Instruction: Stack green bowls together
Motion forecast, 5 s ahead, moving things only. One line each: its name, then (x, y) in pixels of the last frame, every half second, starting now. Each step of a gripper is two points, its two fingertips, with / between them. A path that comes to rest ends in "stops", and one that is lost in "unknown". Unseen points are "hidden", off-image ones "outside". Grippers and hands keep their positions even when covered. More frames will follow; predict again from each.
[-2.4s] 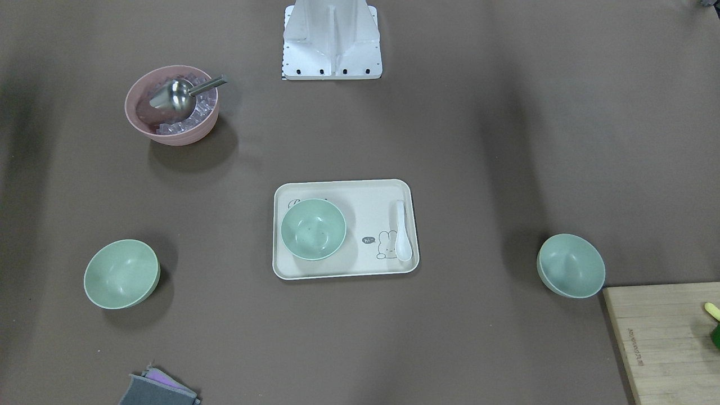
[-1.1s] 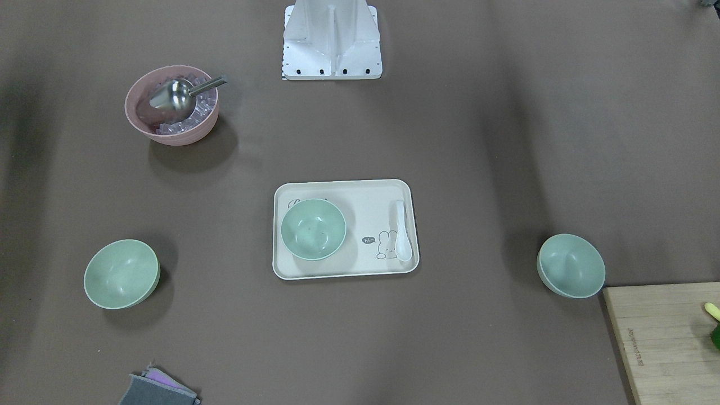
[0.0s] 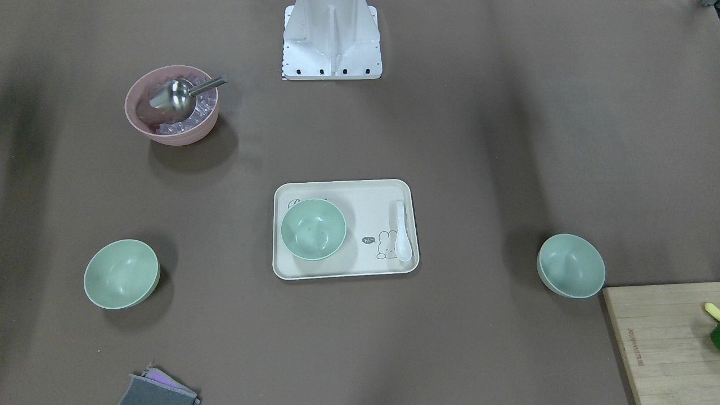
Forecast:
green bowl: (570, 266) (570, 266) (570, 266) (570, 266) (570, 266) (570, 266) (570, 266) (570, 266) (572, 266) (587, 266) (602, 267)
robot's left gripper: outside outside outside outside outside outside outside/(715, 193) (654, 246)/(615, 249) (609, 259)/(575, 261) (589, 258)/(585, 258) (625, 260)/(624, 260)

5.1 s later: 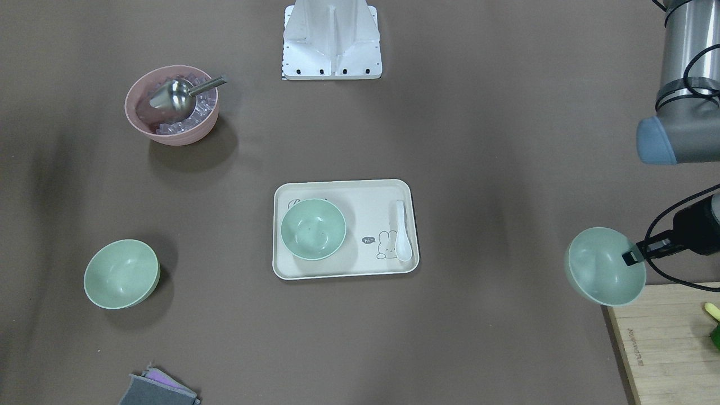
green bowl: (604, 267) (592, 258) (568, 244) (516, 217) (447, 209) (376, 203) (339, 211) (312, 217) (311, 219) (311, 222) (312, 227)
green bowl: (122, 275) (122, 275) (122, 275) (122, 275) (118, 280) (114, 286) (104, 289) (97, 290) stops
robot's left gripper: (627, 259)/(625, 260) (619, 251)/(617, 251) (594, 236)/(593, 236) (538, 209)/(536, 210) (486, 204)/(484, 204) (403, 196)/(401, 197) (354, 207)/(351, 208) (342, 209)/(340, 210) (341, 212)/(339, 212) (339, 213)/(337, 213) (342, 217)/(331, 220)
robot's right gripper: outside (57, 260)/(6, 263) (102, 275)/(56, 277) (103, 274)/(80, 275) (107, 276)/(104, 277) (90, 285)/(88, 285) (72, 287)/(69, 287) stops

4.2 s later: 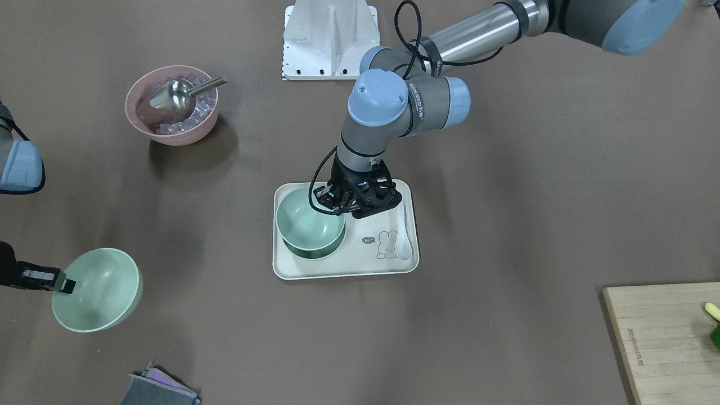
green bowl: (98, 290) (98, 290) (111, 288) (156, 280) (212, 260) (275, 234) (314, 218) (313, 220) stops
robot's left gripper: (340, 213)/(338, 213) (339, 214)/(336, 215) (349, 215)/(326, 222) (440, 219)/(398, 229) (591, 209)/(547, 213) (624, 211)/(580, 216) (626, 214)/(582, 219) (626, 215)/(582, 220) (626, 215)/(583, 221) (648, 217)/(604, 223) outside/(719, 230)
robot's right gripper: (72, 287)/(70, 287) (72, 288)/(70, 287) (74, 287)/(72, 287) (103, 284)/(101, 284) (216, 259)/(214, 259) (278, 227)/(276, 228) (285, 219)/(283, 219) (277, 218)/(275, 219) (281, 217)/(268, 219) (250, 228)/(208, 230) (94, 228)/(38, 233)

